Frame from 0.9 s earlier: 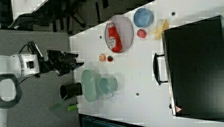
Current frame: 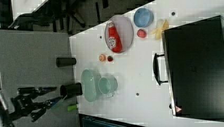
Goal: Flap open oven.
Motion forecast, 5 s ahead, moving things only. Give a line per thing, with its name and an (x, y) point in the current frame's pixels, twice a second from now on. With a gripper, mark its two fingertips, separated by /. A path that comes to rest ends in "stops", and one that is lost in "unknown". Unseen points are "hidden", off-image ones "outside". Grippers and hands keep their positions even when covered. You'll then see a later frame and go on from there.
oven door with black handle: (166, 69) (166, 69) (166, 69) (166, 69) (166, 69) (166, 69) (166, 69) (165, 69) (163, 69) (161, 68) (160, 68)
robot gripper: (57, 88)/(62, 98) (77, 89)/(81, 95) (98, 88)/(100, 91) (120, 82)/(121, 84) (142, 77)/(143, 78) (155, 73)/(155, 74) (162, 70)/(163, 72) (164, 70)/(165, 71) (161, 70)/(162, 71) (158, 70)/(159, 71) (154, 71)/(155, 71)

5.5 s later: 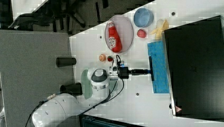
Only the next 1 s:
robot gripper: (151, 72)/(152, 72) (146, 70)/(147, 71) (143, 68)/(144, 70)

